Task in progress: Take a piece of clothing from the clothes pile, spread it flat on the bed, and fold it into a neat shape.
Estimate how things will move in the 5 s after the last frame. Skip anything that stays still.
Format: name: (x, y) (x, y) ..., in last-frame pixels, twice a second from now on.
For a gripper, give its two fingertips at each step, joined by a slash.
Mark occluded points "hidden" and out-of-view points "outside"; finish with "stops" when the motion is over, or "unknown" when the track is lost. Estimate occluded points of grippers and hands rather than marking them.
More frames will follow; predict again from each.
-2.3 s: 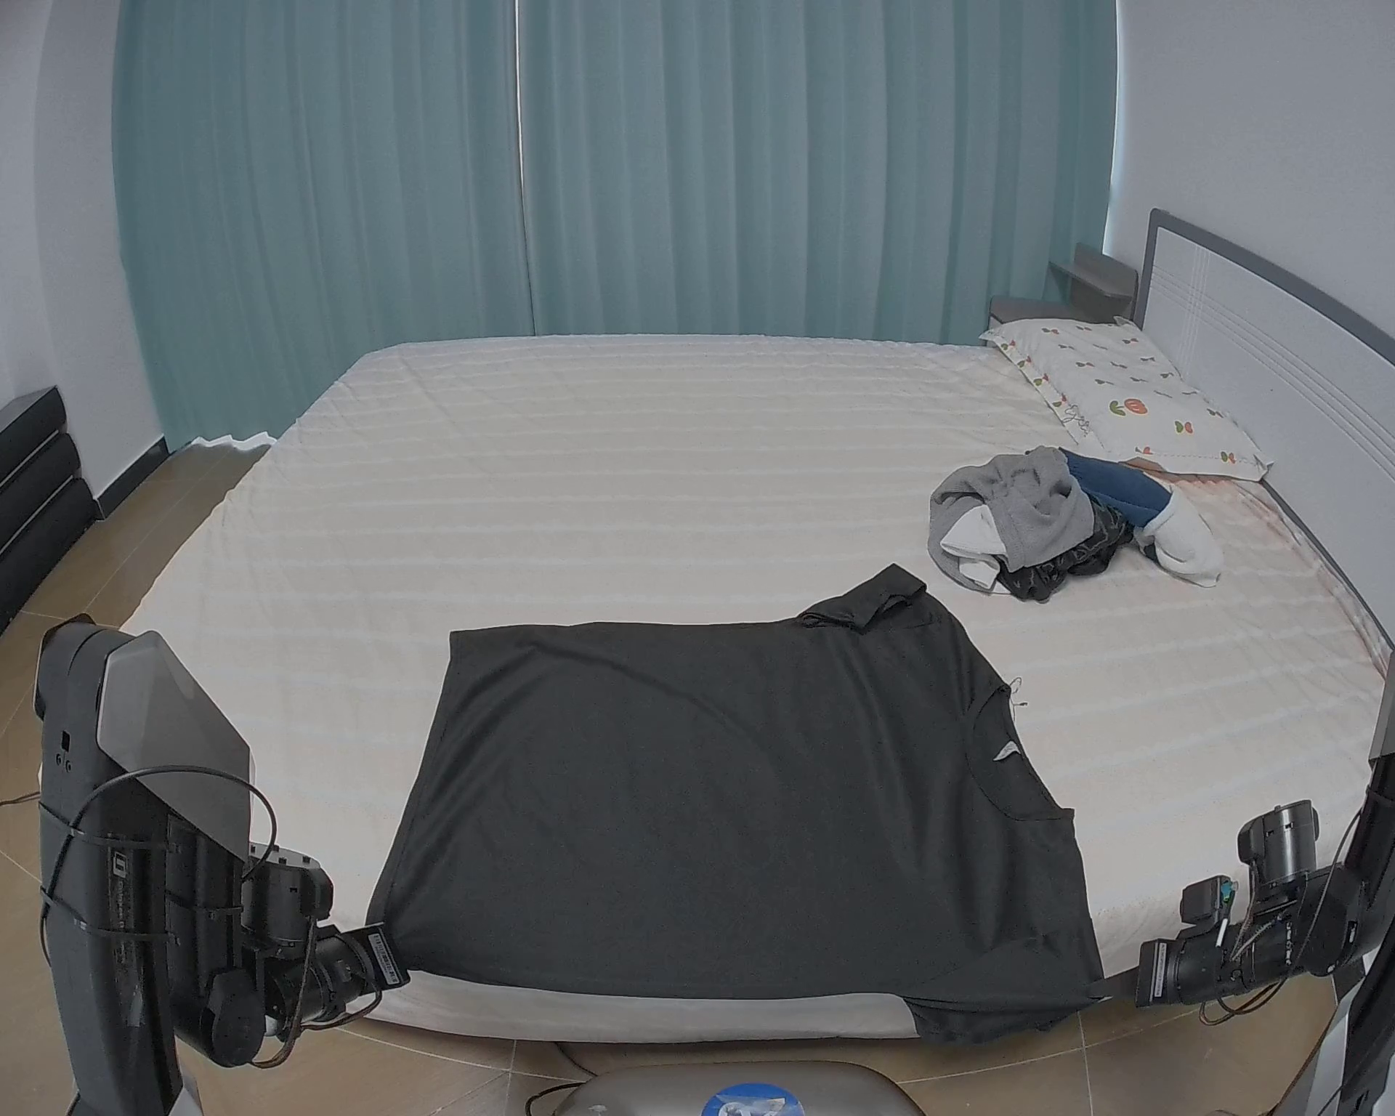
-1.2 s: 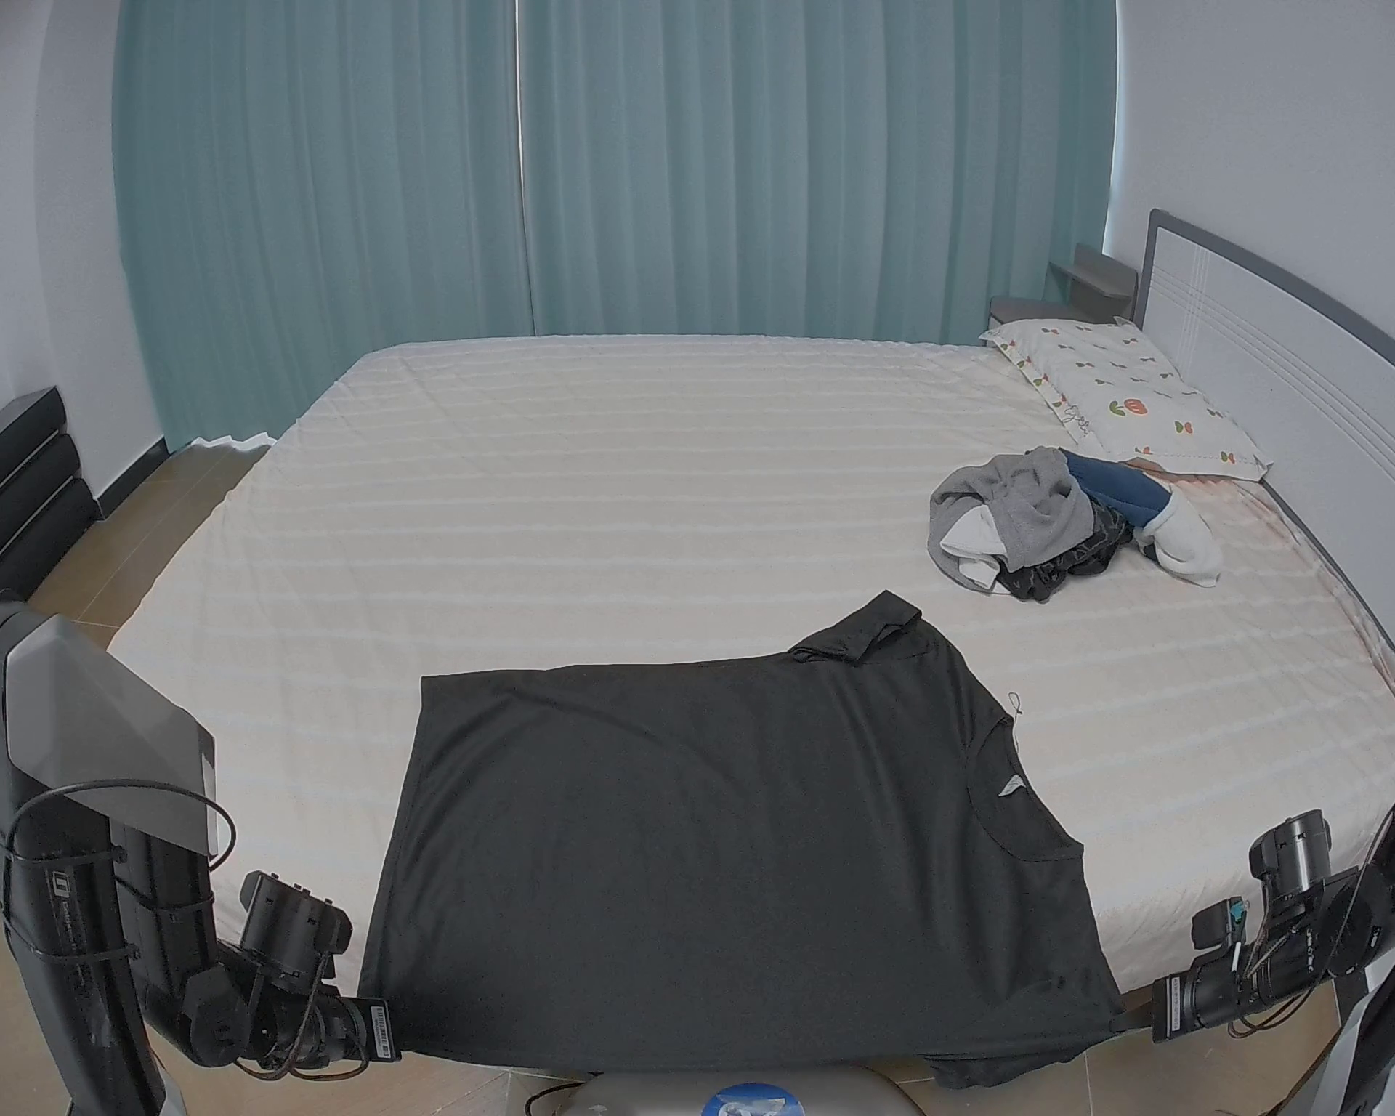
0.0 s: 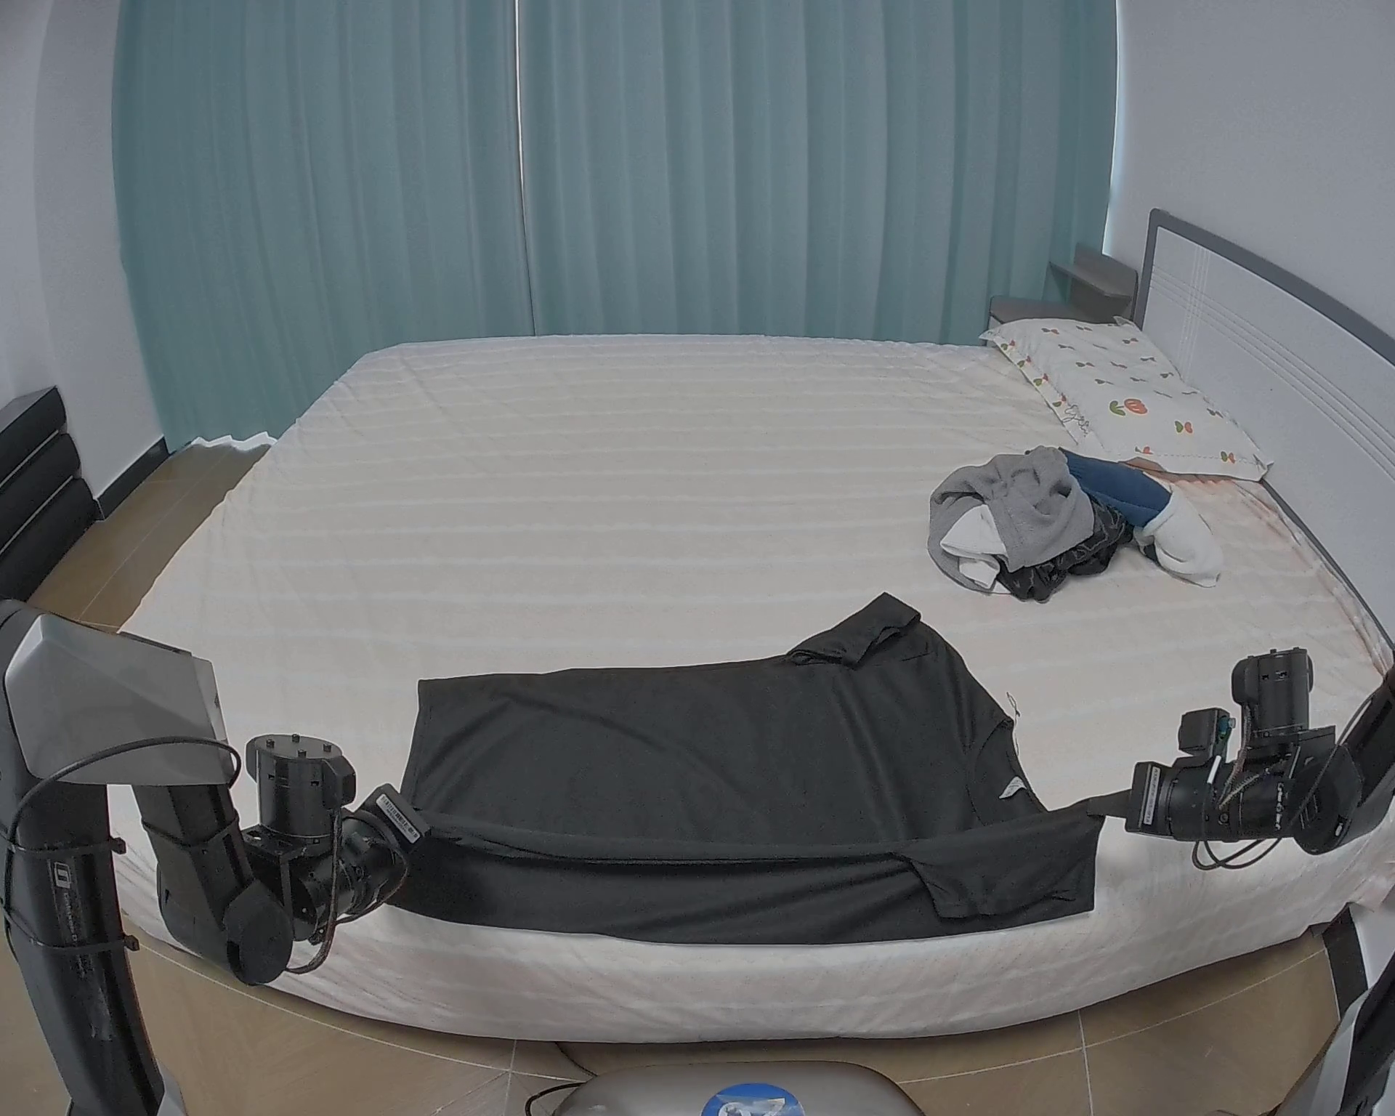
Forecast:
black T-shirt: (741, 798) (741, 787) (741, 789) (741, 789) (741, 787) (740, 787) (739, 787) (735, 817) (734, 853) stops
robot's left gripper: (407, 820)/(411, 817) (400, 804)/(403, 800) (366, 827)/(370, 824) (379, 821)/(383, 817) (406, 794)/(410, 790) (399, 821)/(443, 766) (365, 792)/(406, 714) (366, 819)/(402, 738) (377, 850)/(419, 773) (427, 897)/(488, 836) (425, 907)/(489, 849)
robot's right gripper: (1096, 796)/(1099, 797) (1072, 754)/(1076, 756) (1101, 775)/(1104, 777) (1108, 770)/(1111, 771) (1052, 761)/(1055, 762) (1001, 734)/(1053, 764) (1043, 718)/(1078, 779) (1052, 760)/(1069, 835) (1036, 790)/(1060, 857) (1025, 806)/(1051, 871) (1018, 816)/(1048, 878)

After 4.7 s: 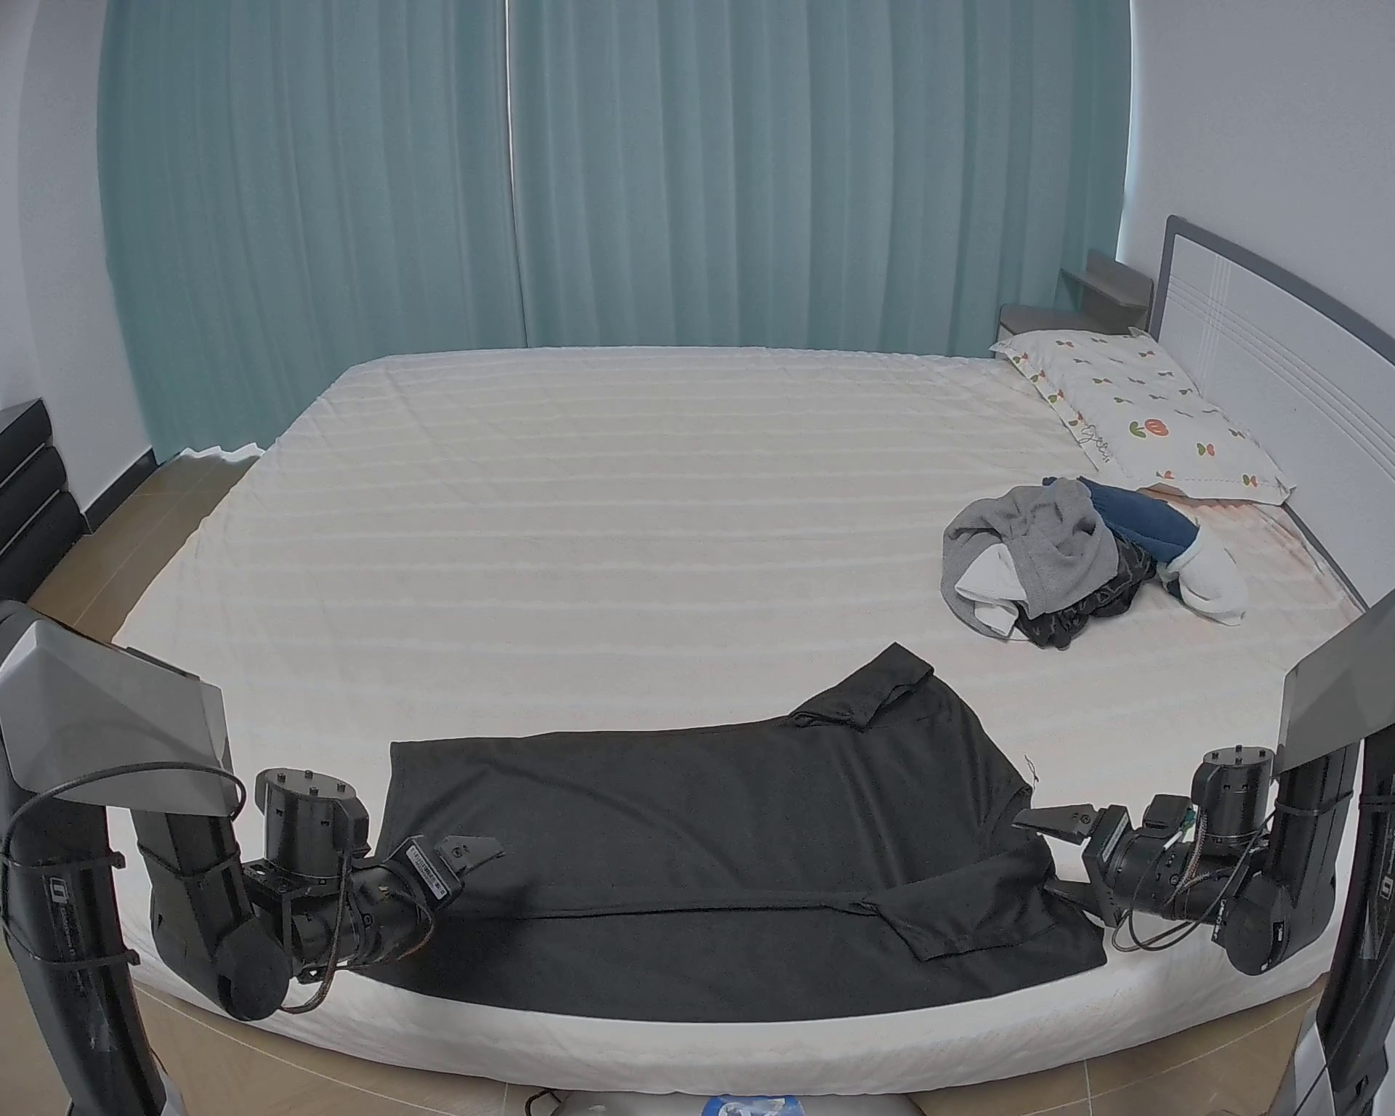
robot's left gripper: (432, 904)/(496, 845) (420, 909)/(488, 853) (429, 914)/(500, 863) (404, 854)/(456, 785) (356, 803)/(385, 720) (366, 839)/(413, 771) (376, 855)/(451, 823) (381, 862)/(456, 834) (401, 858)/(419, 851) (395, 861)/(400, 859) (392, 864)/(397, 861)
robot's right gripper: (1022, 810)/(1050, 874) (1018, 816)/(1048, 878) (1013, 821)/(1044, 882) (1013, 821)/(1044, 882) (1013, 822)/(1044, 883) (1013, 822)/(1045, 882) (1010, 826)/(1042, 886) (1010, 827)/(1042, 887) (1024, 804)/(1061, 858) (1013, 784)/(1064, 818) (981, 810)/(1037, 833)

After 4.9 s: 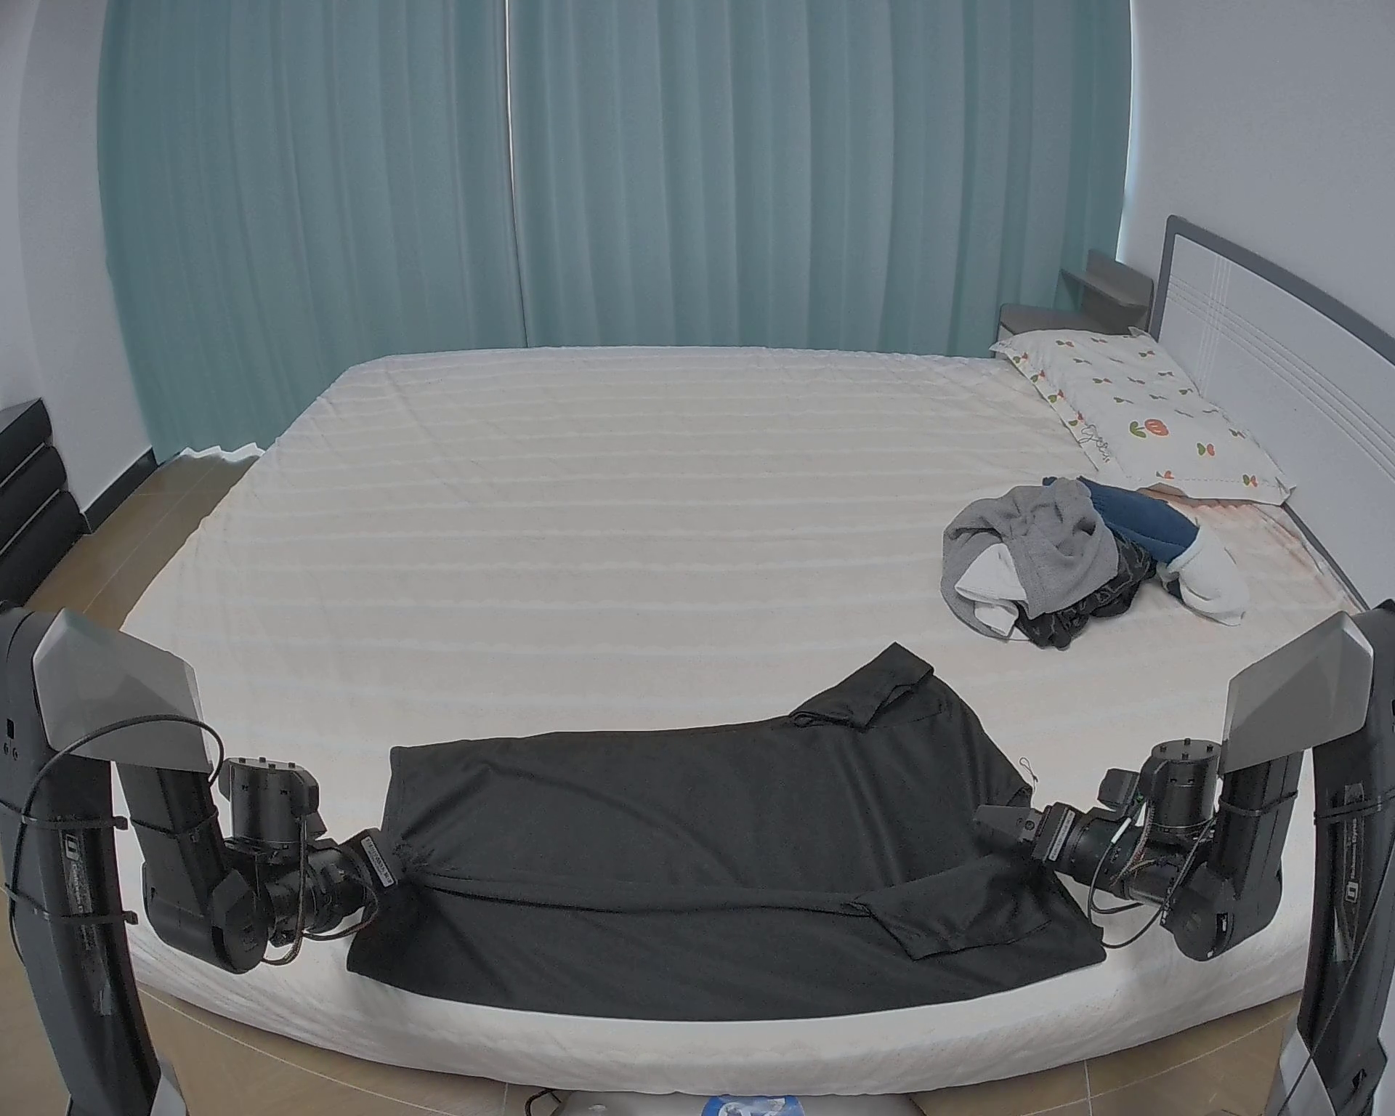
black T-shirt: (735, 863) (735, 863) (735, 863) (735, 863) (735, 860) (731, 823) (728, 790) stops
robot's left gripper: (392, 863)/(396, 861) (393, 865)/(397, 862) (396, 872)/(400, 870) (372, 889)/(430, 858) (348, 859)/(418, 818) (367, 888)/(418, 821) stops
robot's right gripper: (983, 802)/(1038, 828) (1014, 837)/(1020, 839) (1014, 817)/(1017, 818) (992, 800)/(1042, 829) (1024, 763)/(1067, 808) (991, 804)/(1030, 866) (953, 816)/(997, 875) (944, 783)/(986, 841) (933, 783)/(982, 840) (960, 807)/(965, 812) (976, 816)/(979, 819)

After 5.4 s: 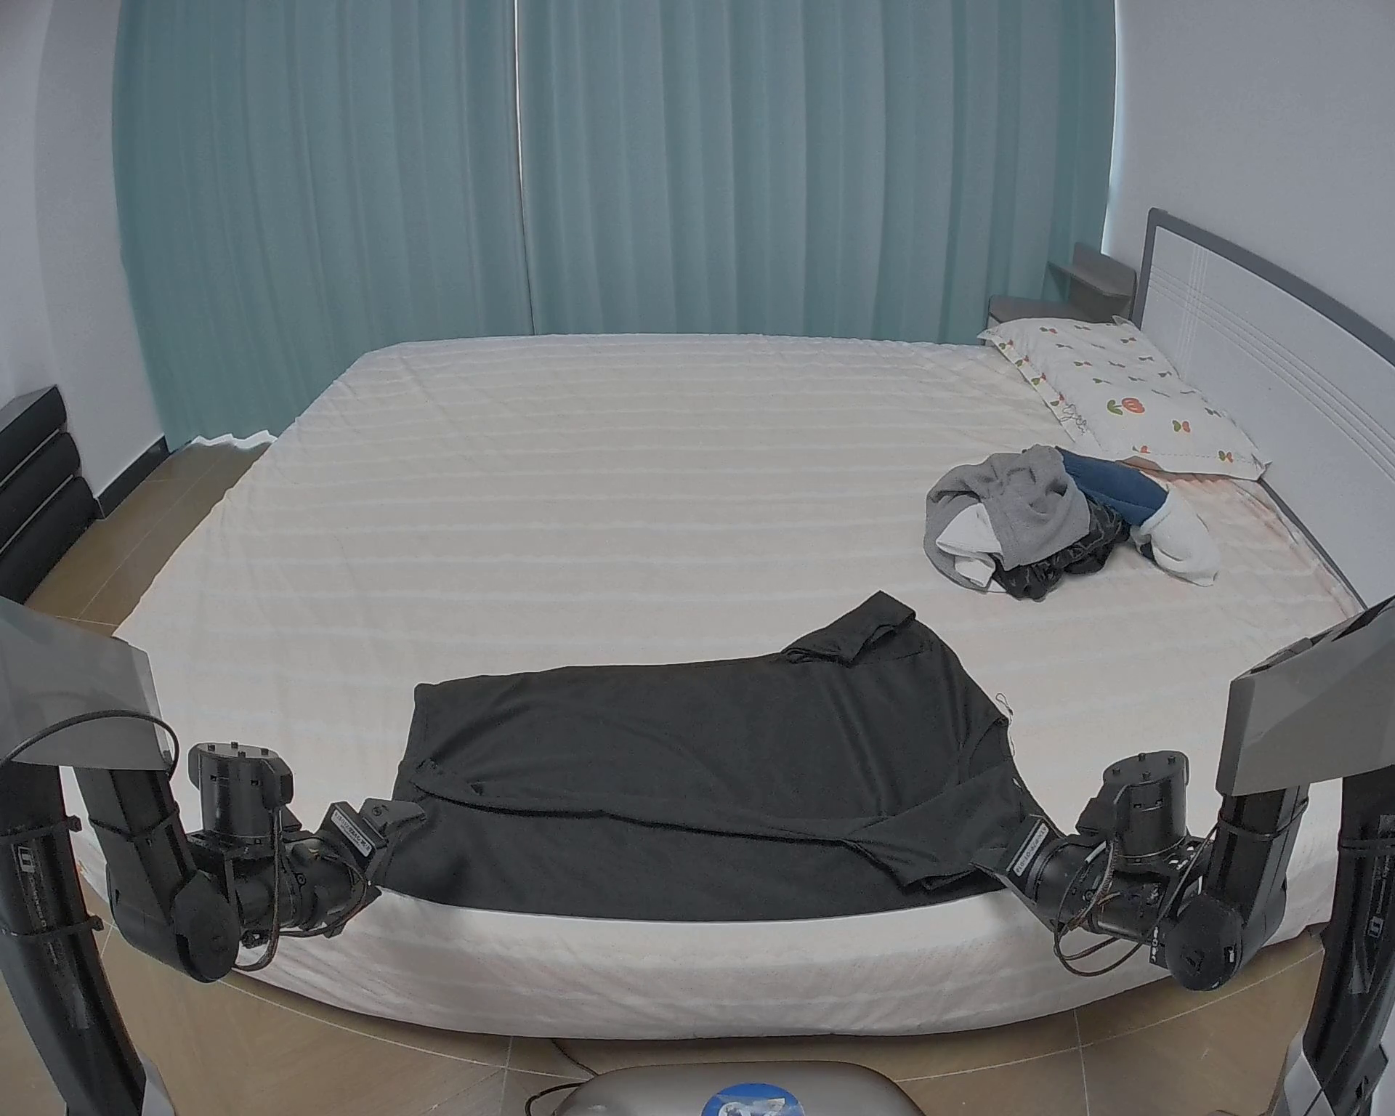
black T-shirt: (728, 783) (728, 783) (728, 783) (728, 783) (728, 783) (729, 798) (732, 846) (735, 861) stops
robot's left gripper: (378, 886)/(421, 812) (378, 886)/(421, 812) (377, 886)/(421, 812) (378, 886)/(421, 812) (378, 886)/(421, 811) (377, 879)/(415, 800) (375, 867)/(415, 791) (351, 864)/(411, 807) (367, 873)/(410, 846) (374, 886)/(378, 884) (366, 860)/(370, 857)
robot's right gripper: (980, 847)/(983, 851) (981, 796)/(1034, 851) (989, 780)/(1034, 835) (1015, 812)/(1017, 815) (1009, 781)/(1036, 814) (1021, 766)/(1053, 829) stops

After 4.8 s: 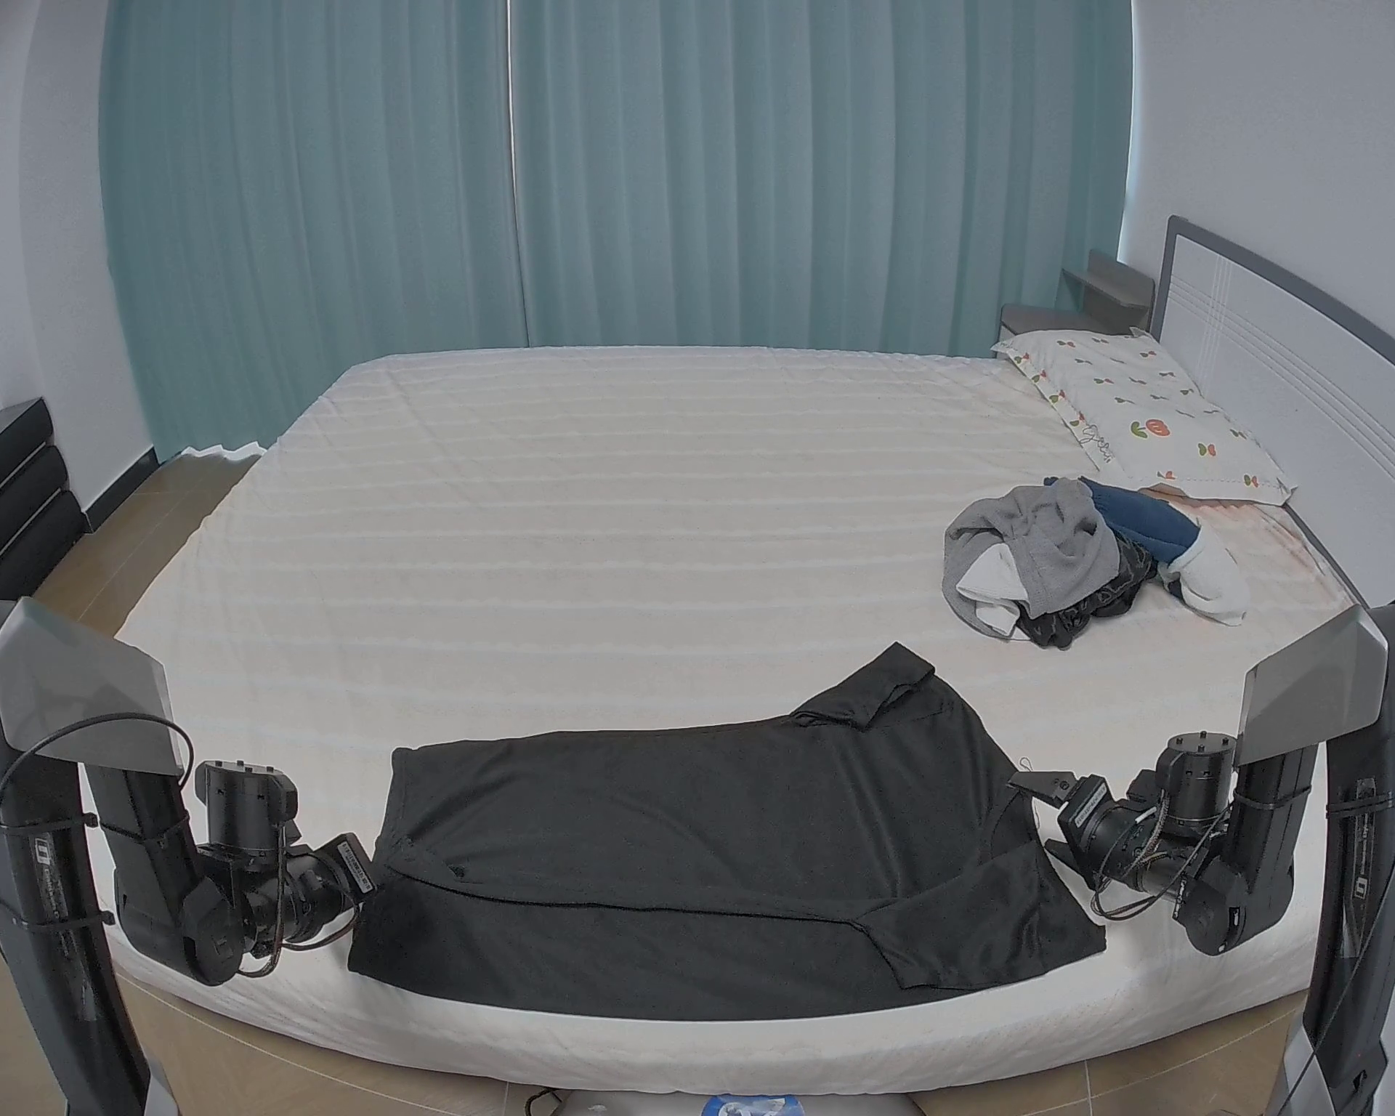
robot's left gripper: (367, 870)/(371, 867) (373, 820)/(376, 816) (398, 737)/(401, 734) (393, 743)/(448, 687) (391, 764)/(446, 711) (401, 756)/(437, 724) (409, 744)/(411, 741) (399, 732)/(402, 729) (398, 739)/(400, 736) (397, 738)/(399, 734) (379, 718)/(381, 714)
robot's right gripper: (1018, 771)/(1050, 834) (1017, 772)/(1050, 835) (1017, 773)/(1049, 836) (1015, 778)/(1049, 839) (1012, 785)/(1047, 845) (1011, 783)/(1047, 842) (998, 749)/(1039, 801) (959, 676)/(1013, 717) (921, 663)/(978, 696) (959, 677)/(962, 679) (982, 631)/(985, 633)

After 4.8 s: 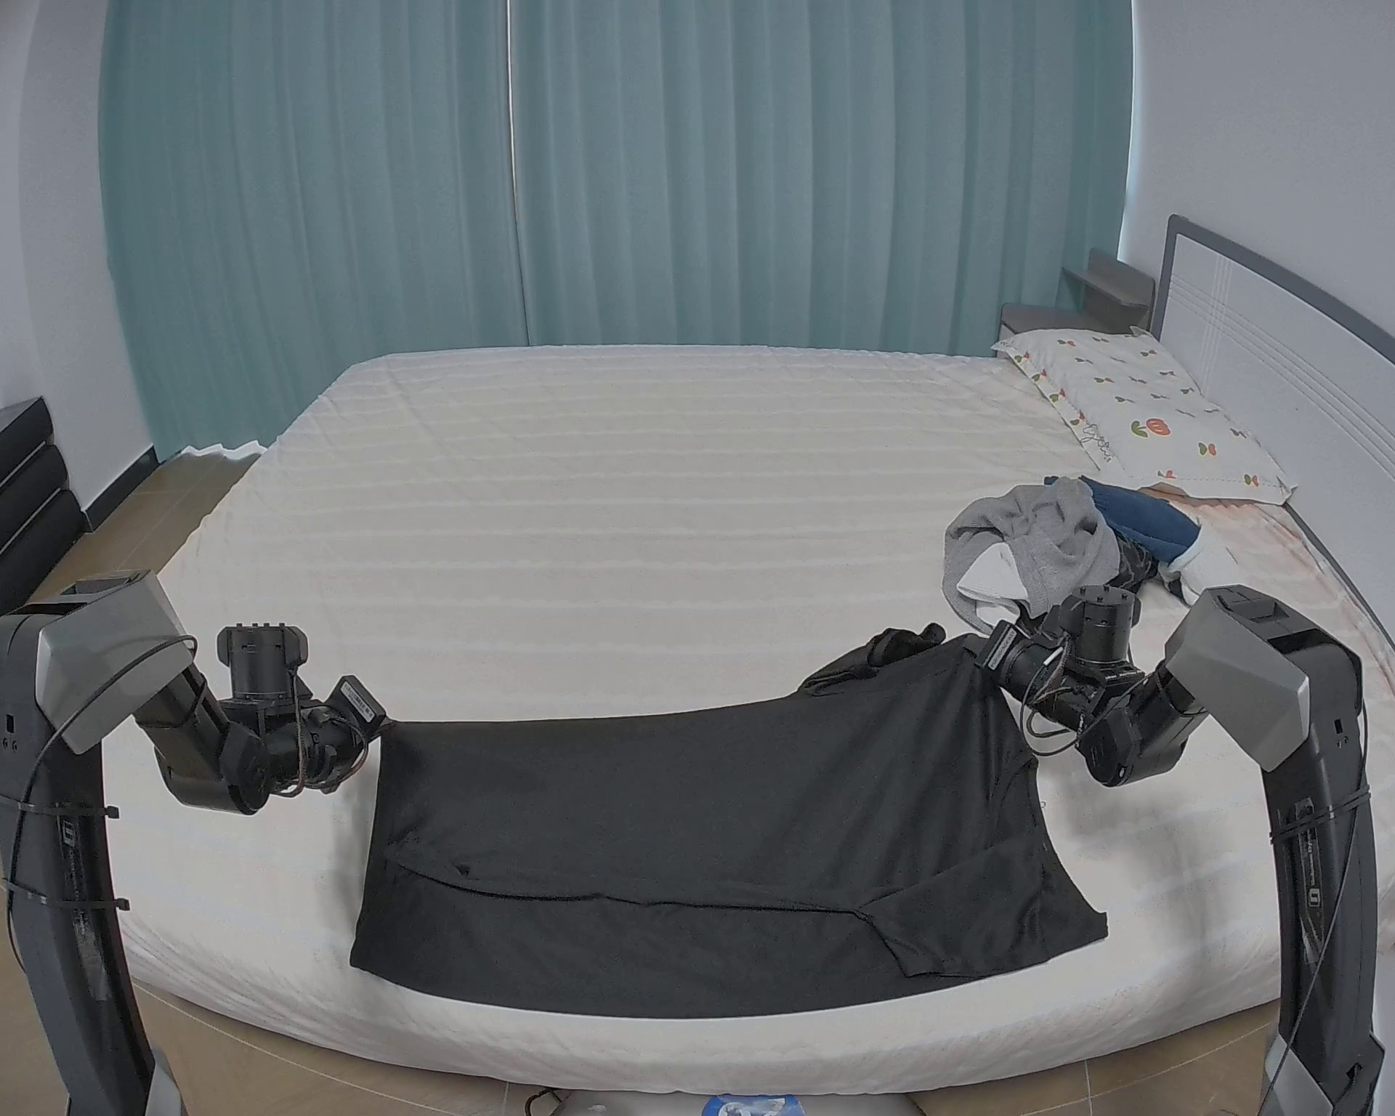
black T-shirt: (735, 846) (730, 839) (726, 834) (722, 829) (726, 850) (731, 877) (735, 894) stops
robot's left gripper: (385, 724)/(387, 720) (372, 711)/(375, 708) (369, 705)/(372, 702) (346, 685)/(348, 681) (345, 706)/(348, 702) (343, 780)/(346, 778) (345, 864)/(358, 858) (306, 857)/(369, 818) (331, 818)/(382, 753) (372, 814)/(430, 757) (383, 813)/(414, 783)
robot's right gripper: (977, 633)/(980, 635) (987, 635)/(990, 638) (996, 656)/(999, 659) (1009, 629)/(1012, 632) (1007, 651)/(1009, 653) (1020, 744)/(1023, 745) (1010, 827)/(1030, 832) (1018, 765)/(1067, 790) (1005, 744)/(1048, 786) (1001, 750)/(1041, 799) (1006, 756)/(1048, 804)

